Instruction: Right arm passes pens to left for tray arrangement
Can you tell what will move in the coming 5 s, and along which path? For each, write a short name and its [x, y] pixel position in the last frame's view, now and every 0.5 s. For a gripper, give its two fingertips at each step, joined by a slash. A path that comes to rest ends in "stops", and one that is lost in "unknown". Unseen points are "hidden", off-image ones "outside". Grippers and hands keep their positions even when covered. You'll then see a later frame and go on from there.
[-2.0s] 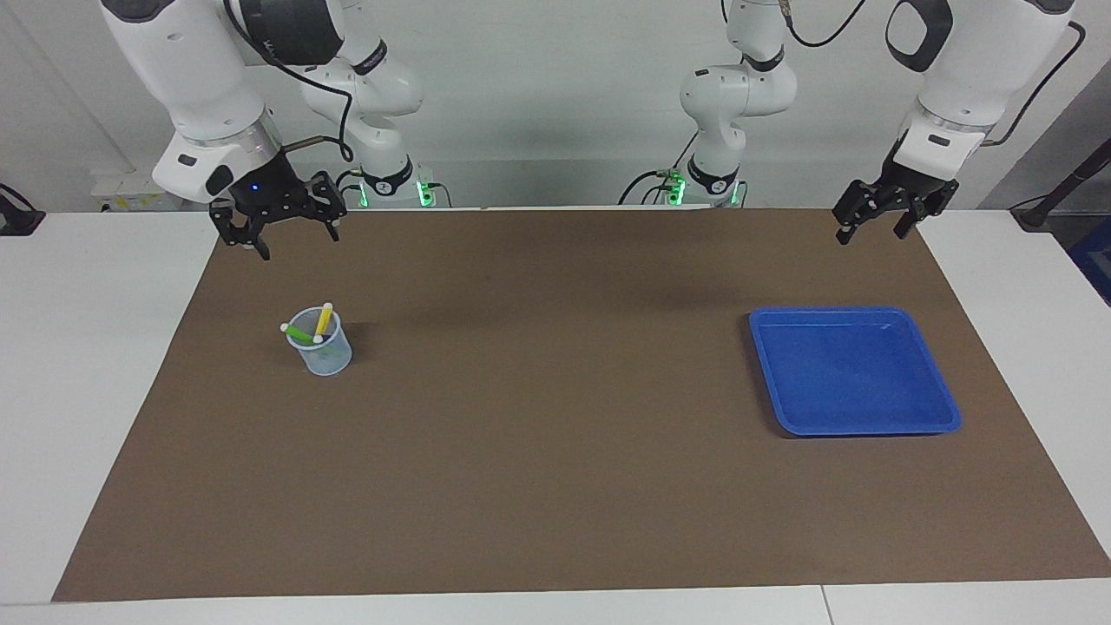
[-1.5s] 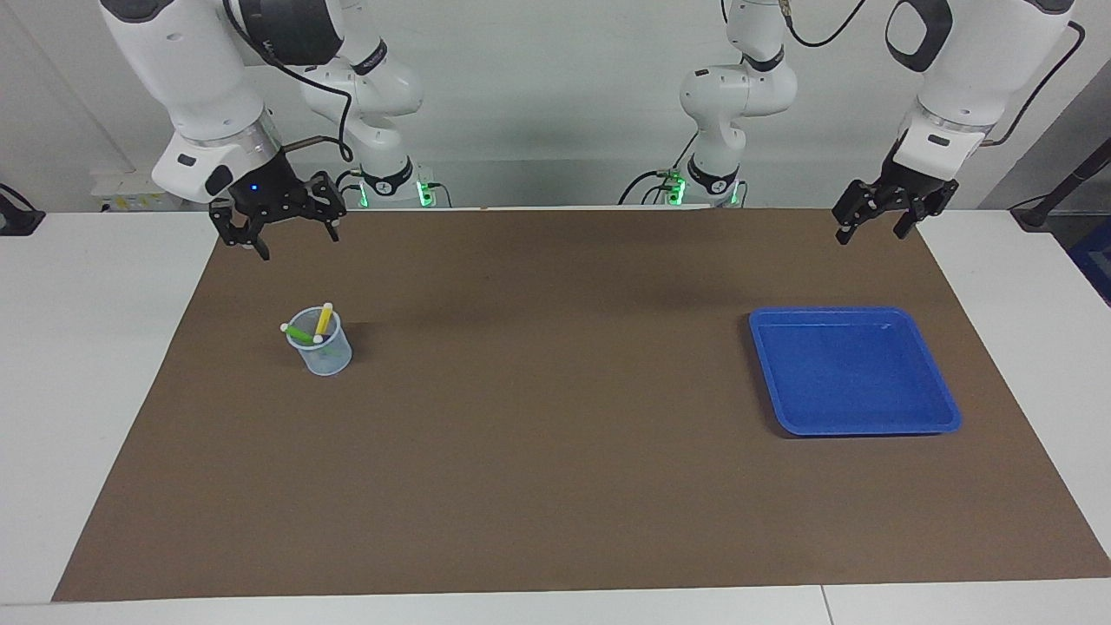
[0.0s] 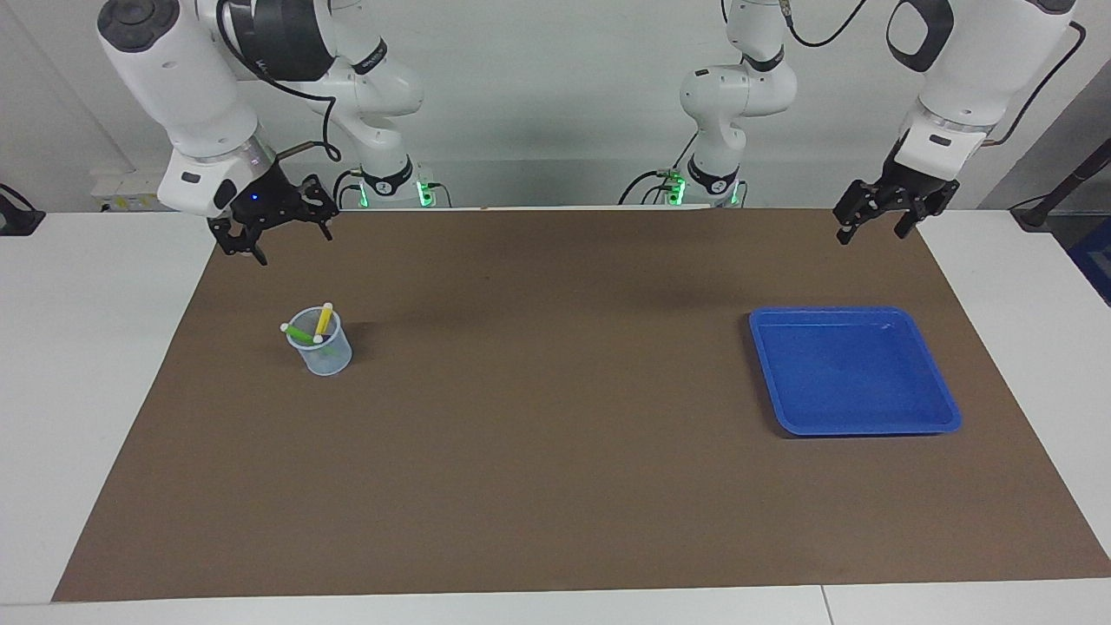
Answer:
purple pen: [321, 351] [321, 351] [321, 351] [321, 351] [321, 351] [321, 349] [316, 336] [307, 314] [305, 259] [391, 239] [492, 253]
robot's left gripper: [847, 239]/[900, 232] [847, 239]/[900, 232] [846, 239]/[900, 232] [838, 242]/[891, 235] [796, 242]/[843, 236] [735, 238]/[774, 229] [719, 232]/[754, 224] [713, 232]/[743, 220] [707, 243]/[720, 224] [693, 257]/[684, 233] [669, 260]/[647, 233]
robot's right gripper: [266, 260]/[326, 237] [281, 291]/[336, 267] [293, 334]/[340, 314] [308, 346]/[342, 333] [311, 344]/[342, 333] [316, 343]/[337, 336] [319, 341]/[329, 337] [307, 327]/[317, 322] [302, 261]/[312, 255] [380, 238]/[390, 235] [474, 252]/[482, 251]

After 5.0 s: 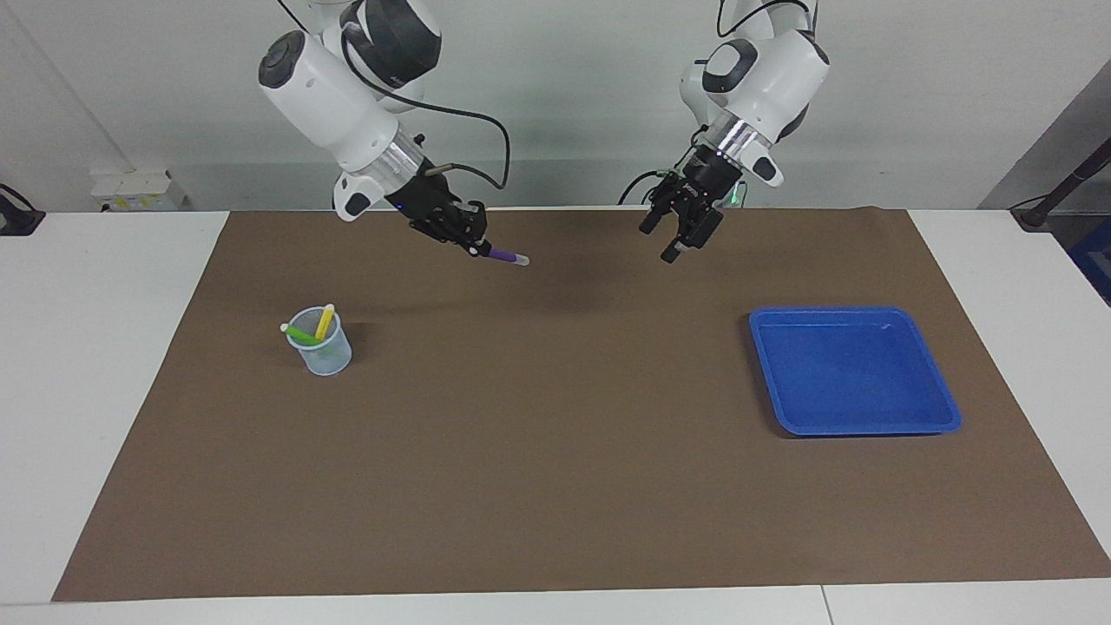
purple pen: [497, 254] [566, 253] [590, 252] [592, 252] [592, 252] [590, 252] [590, 252] [582, 248] [596, 250] [677, 241] [751, 239]
robot's left gripper: [668, 259]/[645, 233] [641, 254]/[614, 229] [613, 263]/[587, 240] [610, 264]/[583, 241] [599, 267]/[582, 252] [595, 265]/[590, 261] [594, 265]/[589, 261] [583, 262]/[580, 257] [606, 261]/[608, 257] [667, 250]/[672, 247] [748, 247]/[756, 246]
robot's right gripper: [478, 252]/[486, 251] [545, 248]/[552, 249] [568, 243]/[574, 244] [568, 244]/[574, 245] [567, 244]/[574, 245] [567, 245]/[573, 245] [566, 244]/[574, 245] [523, 236]/[559, 240] [420, 256]/[469, 247] [328, 275]/[378, 252] [294, 293]/[330, 256]

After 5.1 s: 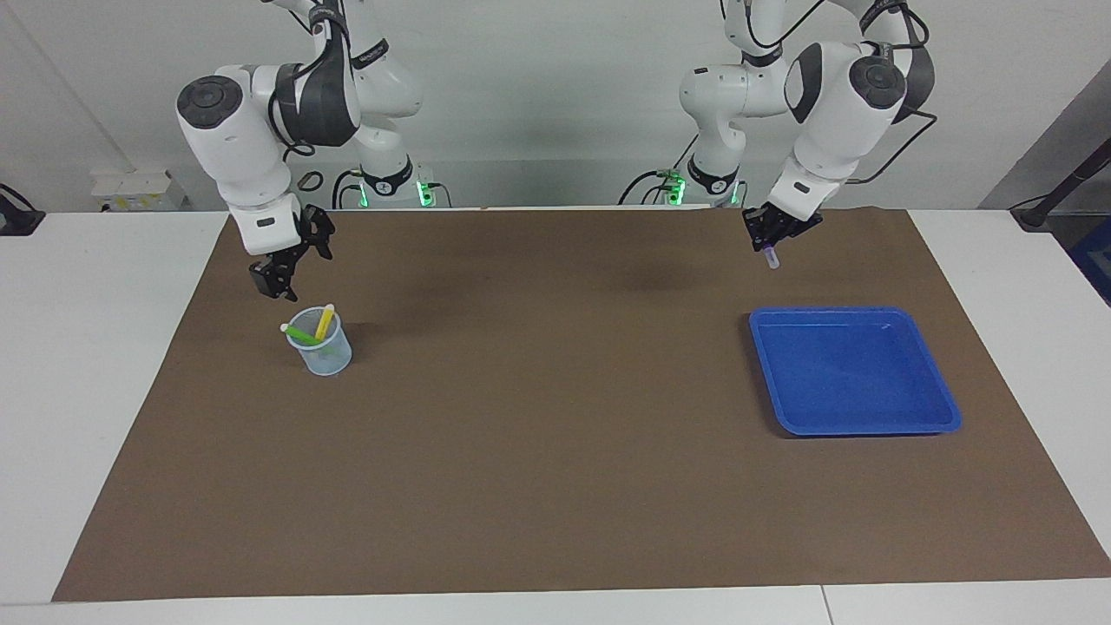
purple pen: [764, 240] [800, 253] [804, 291] [802, 314] [801, 335] [799, 351] [797, 358] [794, 359] stops
green pen: [311, 342] [311, 342] [311, 342] [311, 342] [311, 342] [311, 341] [312, 337] [309, 316] [318, 288] [361, 272] [490, 268]
robot's left gripper: [760, 248]/[769, 247] [793, 259]/[801, 258] [797, 298]/[805, 297] [797, 323]/[805, 322] [796, 348]/[804, 348] [795, 363]/[803, 363] [792, 368]/[800, 367] [775, 367]/[815, 362] [772, 361]/[816, 355] [765, 343]/[810, 333] [739, 322]/[771, 302]
robot's right gripper: [293, 299]/[324, 260] [288, 324]/[298, 284] [286, 344]/[293, 307] [289, 343]/[294, 313] [292, 342]/[296, 320] [292, 335]/[293, 327] [293, 326]/[295, 318] [283, 299]/[286, 290] [281, 261]/[286, 253] [383, 250]/[390, 243] [472, 247]/[480, 241]

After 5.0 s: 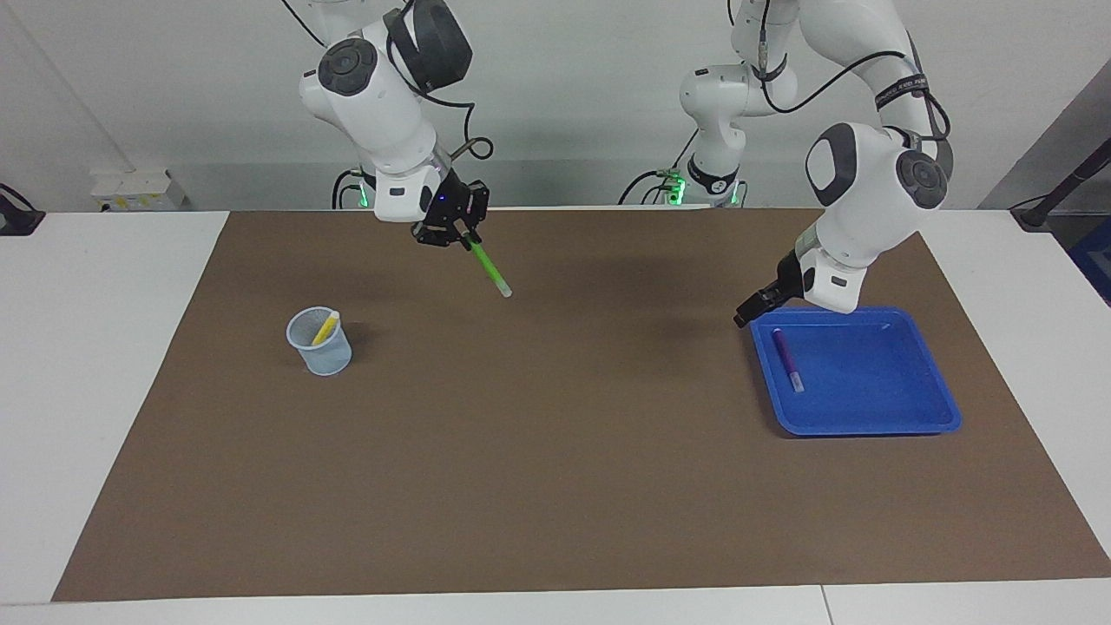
green pen: [490, 267] [518, 273] [575, 282] [607, 280] [602, 278] [601, 278] [601, 276] [602, 271] [610, 270] [632, 270] [682, 270]
robot's left gripper: [742, 324]/[776, 305] [705, 321]/[719, 288] [680, 331]/[677, 291] [641, 328]/[637, 291] [611, 310]/[613, 275] [606, 303]/[608, 275] [601, 293]/[602, 277] [601, 284]/[602, 276] [607, 281]/[608, 275] [646, 280]/[649, 274] [721, 279]/[727, 276]
robot's right gripper: [467, 247]/[475, 241] [511, 256]/[519, 250] [575, 263]/[583, 257] [588, 261]/[596, 254] [581, 259]/[589, 253] [582, 259]/[589, 253] [582, 259]/[589, 253] [582, 256]/[589, 250] [568, 265]/[594, 242] [494, 279]/[537, 249] [398, 298]/[441, 268]

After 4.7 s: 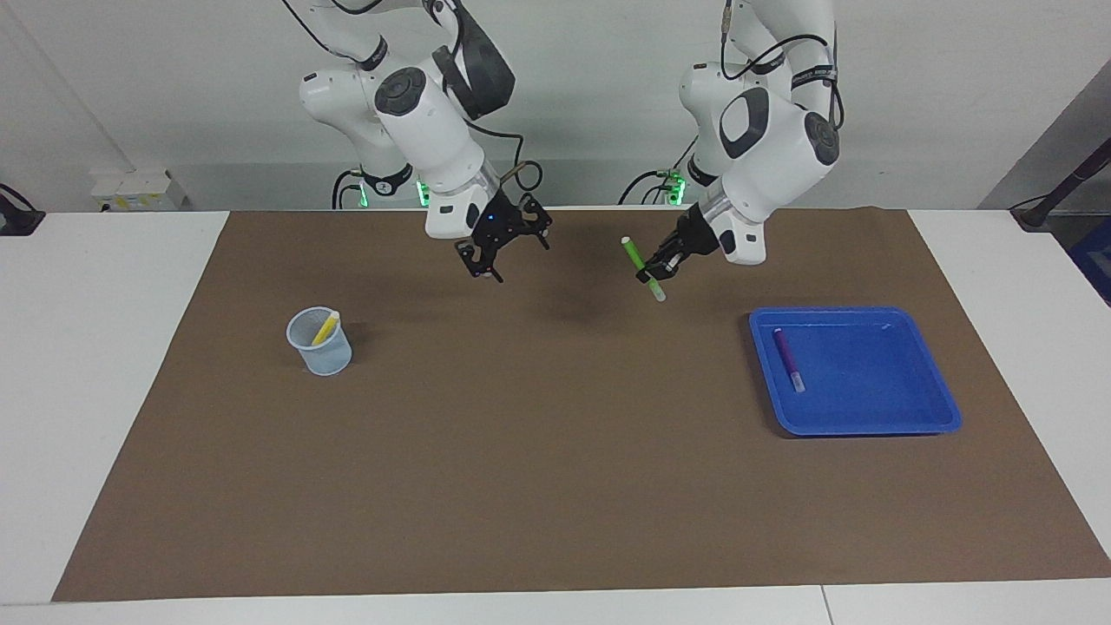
green pen: [642, 269] [720, 270] [809, 276] [831, 301] [831, 329] [832, 347] [832, 358] [828, 363] stops
robot's left gripper: [681, 279]/[686, 275] [761, 279]/[768, 277] [820, 279]/[829, 278] [827, 309]/[836, 308] [824, 336]/[832, 335] [829, 354]/[838, 353] [829, 364]/[837, 362] [825, 368]/[834, 367] [809, 368]/[842, 365] [801, 365]/[844, 359] [787, 345]/[828, 338]
robot's right gripper: [446, 284]/[489, 255] [365, 308]/[402, 272] [339, 312]/[363, 280] [336, 325]/[337, 291] [349, 340]/[334, 313] [344, 340]/[331, 319] [337, 336]/[329, 321] [333, 334]/[328, 323] [333, 333]/[328, 322] stops

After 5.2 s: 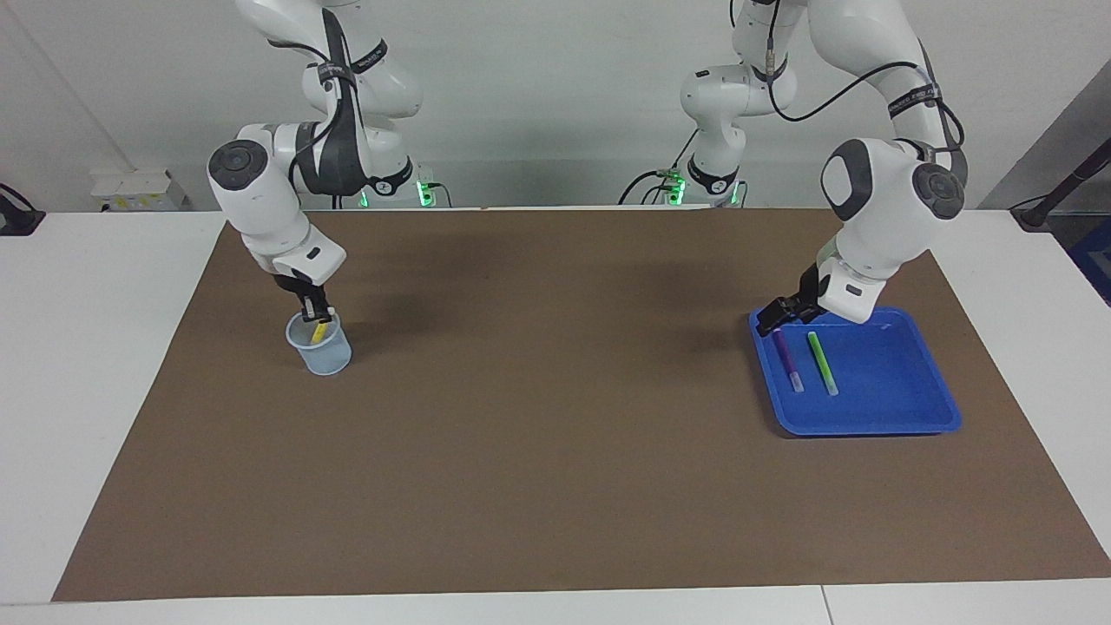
yellow pen: [318, 337] [310, 327] [301, 322] [308, 308] [359, 285] [439, 262] [490, 280] [536, 305] [579, 300] [599, 287] [611, 278]
robot's left gripper: [765, 333]/[804, 321] [729, 313]/[759, 296] [701, 286]/[721, 266] [691, 272]/[701, 248] [686, 265]/[694, 240] [685, 272]/[682, 242] [659, 273]/[648, 240] [635, 265]/[621, 232] [628, 264]/[609, 235] [626, 270]/[603, 244] [611, 286]/[590, 261]
robot's right gripper: [326, 321]/[325, 314] [311, 308]/[312, 300] [295, 304]/[298, 296] [287, 295]/[291, 287] [333, 272]/[340, 264] [415, 250]/[424, 245] [464, 264]/[470, 262] [511, 286]/[513, 287] [555, 280]/[557, 281] [572, 269]/[573, 270] [589, 257]/[591, 257]

